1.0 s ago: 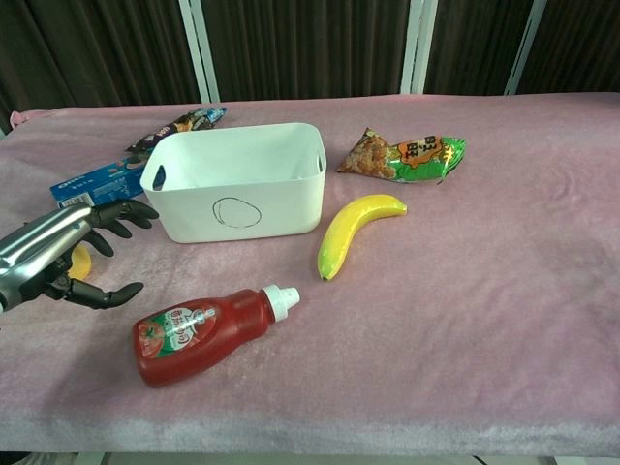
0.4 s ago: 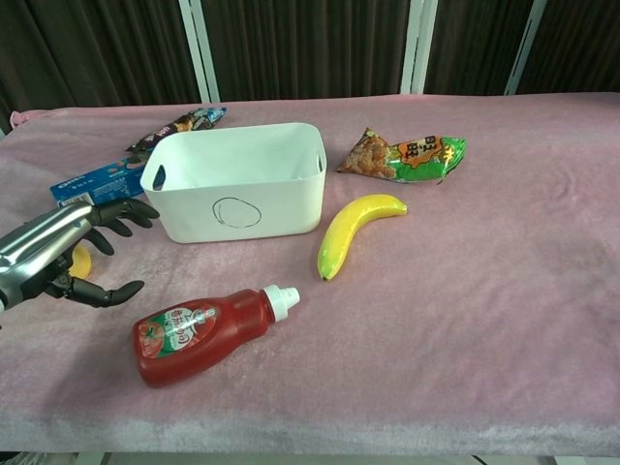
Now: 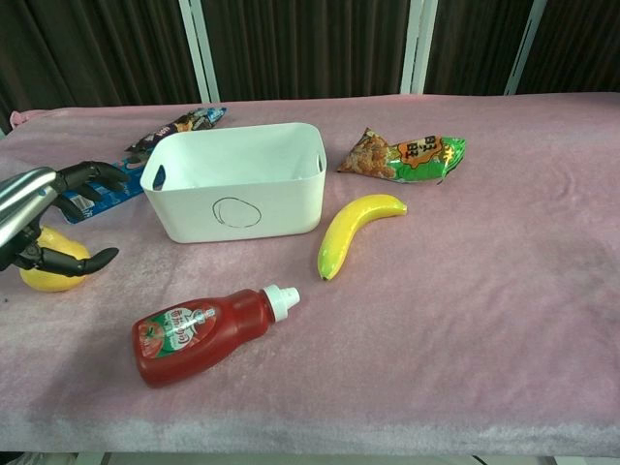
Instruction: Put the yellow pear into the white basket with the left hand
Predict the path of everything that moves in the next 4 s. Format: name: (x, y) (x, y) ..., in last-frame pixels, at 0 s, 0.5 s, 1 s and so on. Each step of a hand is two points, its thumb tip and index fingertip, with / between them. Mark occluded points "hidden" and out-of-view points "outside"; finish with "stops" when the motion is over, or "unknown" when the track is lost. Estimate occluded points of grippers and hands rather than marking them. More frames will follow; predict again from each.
yellow pear: (55, 261) (55, 261) (58, 257) (58, 253) (26, 139) (151, 105) (192, 162) (210, 192) (195, 193)
left robot hand: (118, 250)/(129, 178) (44, 244)/(48, 171) (71, 281)/(79, 216) (78, 263)/(78, 230) (46, 154)/(39, 113) (172, 117)/(166, 75) (153, 131)/(131, 39) (106, 142)/(89, 42) outside

